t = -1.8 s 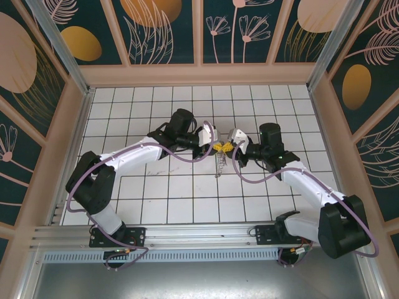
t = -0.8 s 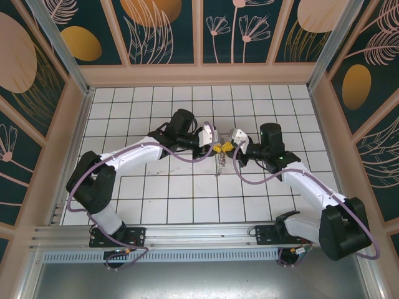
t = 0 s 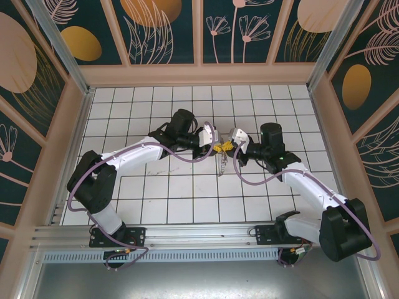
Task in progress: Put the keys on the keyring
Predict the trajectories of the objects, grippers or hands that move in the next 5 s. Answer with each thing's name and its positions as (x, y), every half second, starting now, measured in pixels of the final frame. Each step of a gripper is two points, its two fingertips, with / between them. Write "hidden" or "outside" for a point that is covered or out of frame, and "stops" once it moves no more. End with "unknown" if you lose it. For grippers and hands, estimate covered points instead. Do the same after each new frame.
metal keyring plate with small rings: (222, 158) (221, 157) (220, 157) (220, 157) (220, 157) (220, 156) (221, 154) (208, 153) (204, 154) (212, 156) (208, 166)
key with yellow tag: (226, 148) (226, 148) (226, 148) (226, 148) (227, 148) (227, 149) (226, 150) hidden hidden hidden (227, 165)
key with red tag: hidden hidden hidden hidden hidden hidden (224, 148) hidden hidden hidden (225, 160)
robot's left gripper: (220, 146)/(220, 150) (220, 145)/(220, 149) (220, 147)/(220, 148) (221, 147)/(221, 149) (221, 150)/(221, 150) (223, 148)/(223, 148) (219, 145)/(219, 145) (203, 149)/(203, 149) (199, 146)/(199, 147) (217, 153)/(217, 153) (221, 163)/(221, 166)
robot's right gripper: (223, 147)/(223, 147) (223, 147)/(223, 147) (223, 147)/(223, 147) (222, 148)/(222, 148) (224, 150)/(225, 147) (224, 147)/(224, 146) (230, 144)/(232, 140) (232, 140)/(238, 134) (234, 131)/(240, 128) (243, 134)/(249, 132) (246, 134)/(253, 132)

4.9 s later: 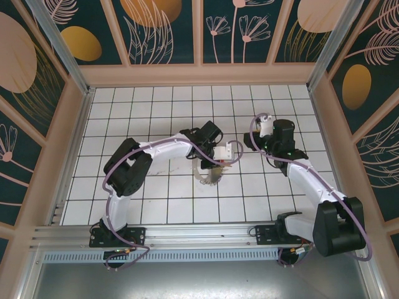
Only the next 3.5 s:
robot's left gripper: (219, 163)/(219, 165) (212, 142)/(215, 149) (129, 125)/(153, 128) (110, 142)/(133, 139) (113, 139)/(137, 138) (113, 137)/(136, 137) (107, 135)/(130, 133) (105, 136)/(128, 132)
robot's right gripper: (245, 134)/(252, 133) (264, 129)/(278, 128) (274, 137)/(288, 138) (267, 139)/(279, 139) (269, 132)/(290, 134) stops

